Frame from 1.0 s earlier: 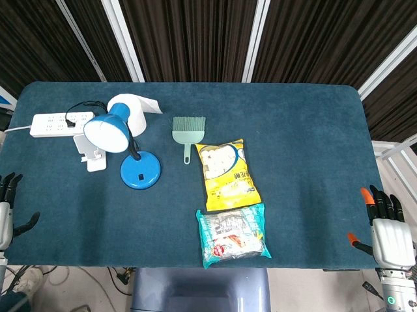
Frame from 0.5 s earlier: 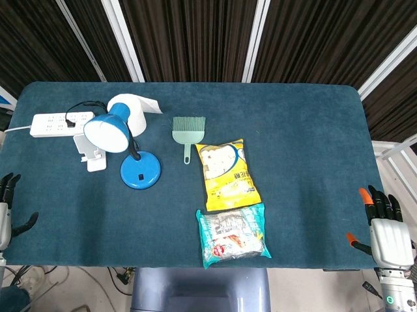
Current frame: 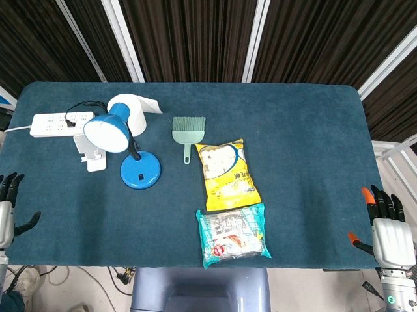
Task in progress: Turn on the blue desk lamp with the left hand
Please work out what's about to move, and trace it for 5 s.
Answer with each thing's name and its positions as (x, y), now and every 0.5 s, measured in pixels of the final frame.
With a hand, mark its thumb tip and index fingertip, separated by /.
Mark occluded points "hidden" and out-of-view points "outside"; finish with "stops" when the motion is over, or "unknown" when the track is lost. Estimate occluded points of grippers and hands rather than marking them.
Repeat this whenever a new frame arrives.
left robot hand: (39, 213)/(23, 175) (63, 201)/(59, 168) (89, 194)/(97, 168) (112, 193)/(122, 173) (122, 194)/(132, 174) (125, 194)/(136, 175) (129, 194)/(141, 176) (131, 194)/(141, 176) (131, 195)/(141, 176) (127, 193)/(137, 173) (101, 200)/(103, 171)

